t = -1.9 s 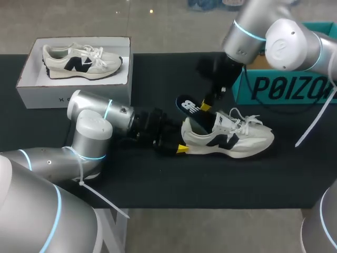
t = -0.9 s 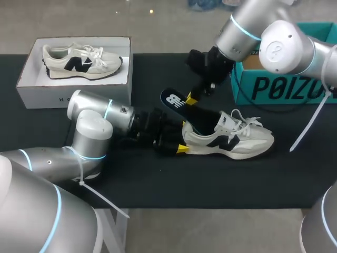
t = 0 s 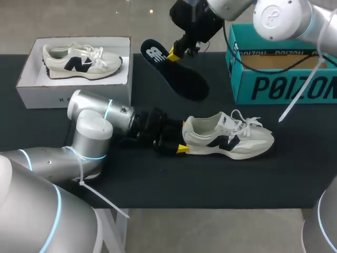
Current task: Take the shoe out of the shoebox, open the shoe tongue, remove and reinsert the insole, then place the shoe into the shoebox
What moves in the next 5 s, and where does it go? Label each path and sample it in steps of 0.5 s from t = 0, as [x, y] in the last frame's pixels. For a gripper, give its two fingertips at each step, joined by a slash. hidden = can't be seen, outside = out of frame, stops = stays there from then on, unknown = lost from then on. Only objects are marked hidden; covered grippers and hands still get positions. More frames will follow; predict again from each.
black and blue insole: [176, 72] [181, 67] [187, 61] [194, 54] [212, 39] [227, 28] [229, 26] [225, 36] [221, 35] [223, 28] [225, 25]
robot's right gripper: [170, 58]/[170, 58] [182, 50]/[183, 49] [183, 50]/[183, 50] [189, 39]/[189, 39] [210, 17]/[210, 17] [228, 2]/[228, 2] [229, 0]/[229, 0] [232, 3]/[232, 3] [227, 5]/[227, 5] outside outside

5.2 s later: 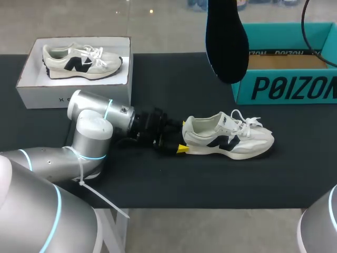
black and blue insole: [226, 25] [226, 24] [226, 24] [226, 24] [226, 24] [226, 24] [226, 24] [226, 24] [242, 26] [237, 21] [234, 19]
robot's left gripper: [191, 133]/[188, 149] [191, 133]/[188, 149] [190, 133]/[188, 152] [178, 135]/[178, 154] [179, 125]/[178, 143] [183, 121]/[180, 140] [182, 116]/[178, 135] [179, 115]/[175, 134] [179, 115]/[175, 134] [179, 115]/[175, 135] [183, 113]/[179, 133]

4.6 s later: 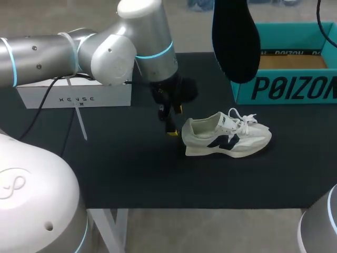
white sneaker: [226, 137] [226, 137] [226, 137] [226, 137] [226, 137] [222, 135] [208, 129] [189, 117] [193, 126] [202, 135] [206, 139]
robot's left gripper: [179, 115]/[175, 135] [187, 111]/[183, 131] [206, 109]/[201, 129] [207, 117]/[204, 133] [206, 126]/[206, 128] [208, 127]/[208, 128] [196, 109]/[195, 110] [187, 96]/[186, 96] [198, 105]/[196, 105] [209, 115]/[208, 115] [213, 119]/[212, 119]

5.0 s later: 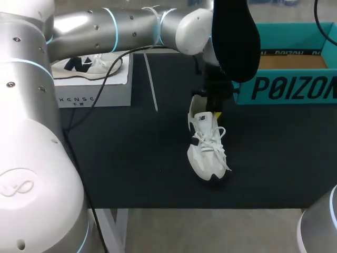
black and blue insole: [234, 19] [234, 19] [234, 19] [234, 19] [234, 19] [234, 19] [234, 19] [234, 19] [234, 19] [259, 27] [260, 59]
robot's left gripper: [213, 119]/[212, 119] [219, 121]/[212, 121] [229, 98]/[205, 106] [201, 75]/[179, 90] [188, 72]/[175, 95] [198, 57]/[193, 81] [217, 58]/[211, 79] [214, 50]/[210, 70] stops
robot's right gripper: outside outside outside outside outside outside outside outside outside outside [271, 37]/[272, 37]

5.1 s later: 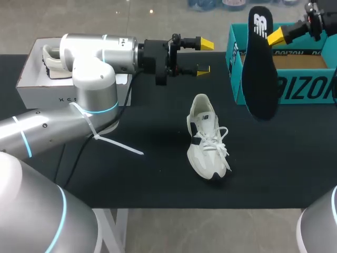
black and blue insole: [260, 65] [240, 70] [222, 65] [213, 63] [214, 63] [214, 64] [211, 68] stops
robot's left gripper: [213, 48]/[210, 68] [212, 49]/[208, 69] [208, 55]/[204, 74] [212, 55]/[208, 73] [212, 63]/[210, 67] [211, 65]/[211, 66] [206, 67]/[206, 68] [203, 69]/[203, 70] [206, 68]/[206, 69] stops
robot's right gripper: [268, 42]/[268, 42] [246, 48]/[246, 48] [226, 42]/[226, 42] [214, 41]/[214, 41] [215, 42]/[215, 42] [215, 43]/[215, 44] [224, 41]/[230, 49] [244, 26]/[261, 32] [239, 23]/[264, 19] [240, 28]/[267, 22] [243, 34]/[269, 27]

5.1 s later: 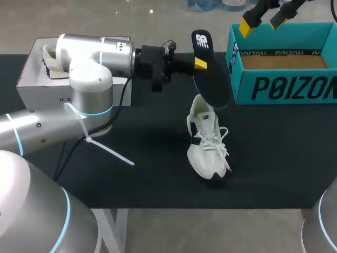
black and blue insole: [210, 70] [209, 67] [207, 57] [205, 49] [202, 45] [203, 44] [206, 49] [206, 52] stops
robot's left gripper: [206, 67]/[206, 68] [204, 64]/[204, 65] [203, 56]/[203, 58] [202, 52]/[202, 53] [200, 52]/[200, 52] [200, 47]/[200, 48] [205, 51]/[205, 50] stops
robot's right gripper: [243, 34]/[270, 28] [242, 34]/[269, 27] [243, 34]/[269, 27] [242, 34]/[269, 27] [243, 34]/[270, 27] [242, 34]/[269, 27] [242, 34]/[269, 27] [243, 34]/[270, 27] [243, 34]/[270, 27] [232, 40]/[264, 32] [208, 52]/[244, 44]

